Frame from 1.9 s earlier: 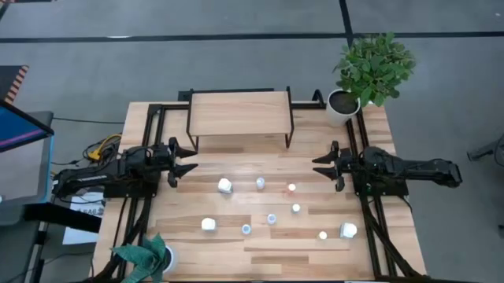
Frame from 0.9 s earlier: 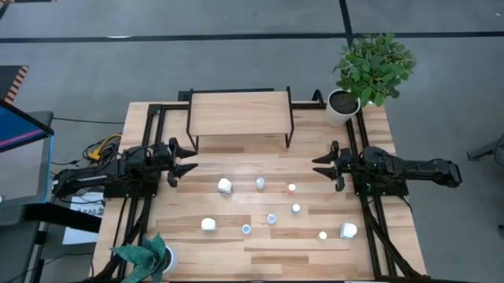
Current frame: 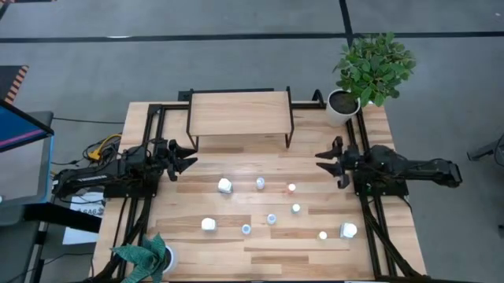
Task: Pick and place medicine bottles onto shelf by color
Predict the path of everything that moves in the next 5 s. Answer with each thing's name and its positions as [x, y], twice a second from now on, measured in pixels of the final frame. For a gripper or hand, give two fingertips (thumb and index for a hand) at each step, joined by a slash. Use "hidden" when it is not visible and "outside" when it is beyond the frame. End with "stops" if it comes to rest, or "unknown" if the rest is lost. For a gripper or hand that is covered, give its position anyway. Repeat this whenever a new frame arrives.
robot's right gripper: [317, 163]/[316, 155] [310, 157]/[309, 149] [280, 159]/[280, 150] [264, 176]/[264, 162] [262, 192]/[261, 179] [300, 194]/[304, 180] [332, 219]/[343, 209] [343, 226]/[358, 223] [345, 227]/[361, 225] [344, 227]/[360, 226] [342, 229]/[358, 228]

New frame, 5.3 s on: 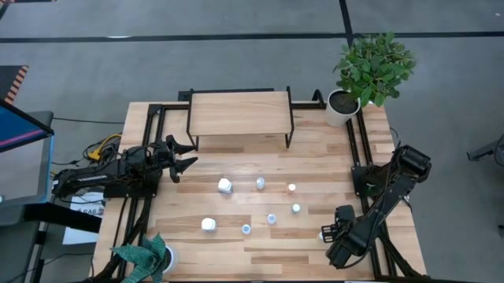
large white medicine bottle: hidden hidden [286, 160] [272, 120] [266, 96] [270, 95] stops
human hand: outside outside outside outside outside [299, 268]/[302, 252] [298, 273]/[302, 253] [295, 279]/[300, 259] outside outside outside
robot's right gripper: [341, 229]/[355, 228] [331, 219]/[341, 217] [286, 160]/[293, 154] [265, 100]/[270, 93] [266, 100]/[268, 91] [273, 100]/[275, 90] [272, 97]/[273, 86] [269, 100]/[271, 87] [282, 143]/[282, 129] [239, 174]/[239, 161] [228, 180]/[231, 169]

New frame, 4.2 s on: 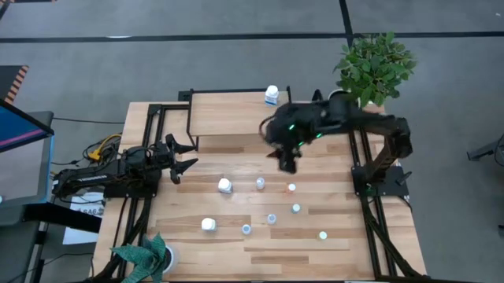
large white medicine bottle: [225, 186] [225, 186] [225, 186] [225, 186] hidden hidden hidden hidden hidden hidden [263, 125]
robot's right gripper: [265, 158]/[266, 144] [233, 179]/[234, 166] [224, 182]/[226, 169] [221, 185]/[223, 171] [216, 189]/[220, 176] [220, 189]/[223, 176] [222, 191]/[226, 179] [223, 192]/[226, 181] [228, 179]/[230, 171] [247, 146]/[250, 138] [268, 120]/[272, 112]

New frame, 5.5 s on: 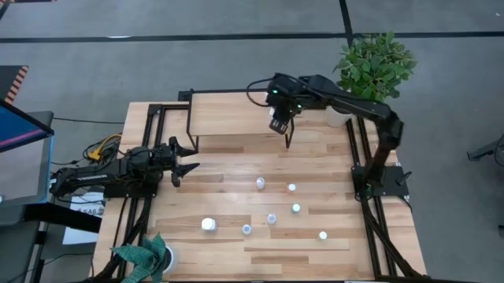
large white medicine bottle: [209, 225] [209, 225] [209, 225] [209, 225] [209, 225] [209, 225] [209, 225] [209, 225] [222, 215] [236, 210] [249, 206]
robot's left gripper: [199, 153]/[200, 164] [199, 153]/[200, 164] [199, 153]/[200, 164] [199, 153]/[200, 164] [199, 154]/[200, 164] [199, 174]/[196, 185] [194, 209]/[191, 220] [201, 235]/[199, 243] [219, 226]/[219, 231] [235, 205]/[235, 211] [250, 202]/[249, 207]
robot's right gripper: [275, 117]/[279, 110] [272, 114]/[276, 107] [271, 113]/[276, 104] [268, 109]/[273, 99] [261, 123]/[266, 113] [269, 157]/[273, 145] [274, 166]/[277, 154] stops

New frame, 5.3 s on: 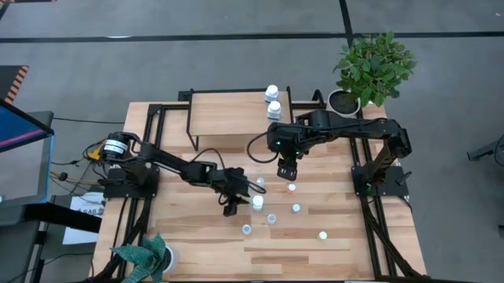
large white medicine bottle: [257, 204] [257, 204] [257, 204] hidden hidden hidden hidden hidden [253, 182] [262, 149] [270, 123]
robot's left gripper: [250, 197]/[249, 202] [217, 191]/[215, 197] [198, 185]/[196, 191] [194, 180]/[192, 186] stops
robot's right gripper: [279, 167]/[282, 155] [279, 178]/[279, 164] [268, 191]/[262, 178] [267, 200]/[258, 190] [265, 203]/[254, 195] [263, 204]/[252, 197] [263, 204]/[252, 198] [258, 204]/[252, 197] [255, 185]/[250, 176] [268, 138]/[269, 129] [273, 126]/[274, 116]

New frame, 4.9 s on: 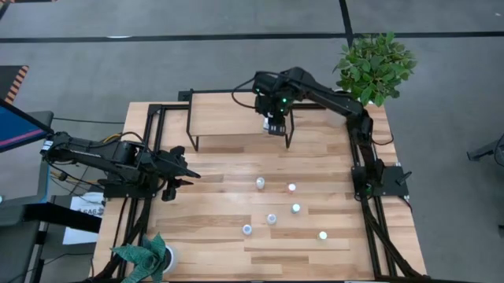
robot's right gripper: [272, 126]/[273, 117] [274, 123]/[275, 113] [275, 120]/[276, 109] [274, 121]/[275, 108] [278, 117]/[281, 103] [293, 141]/[296, 127] [328, 190]/[333, 177] [337, 227]/[346, 215] [327, 243]/[337, 233] [321, 238]/[331, 228] [317, 236]/[325, 227]

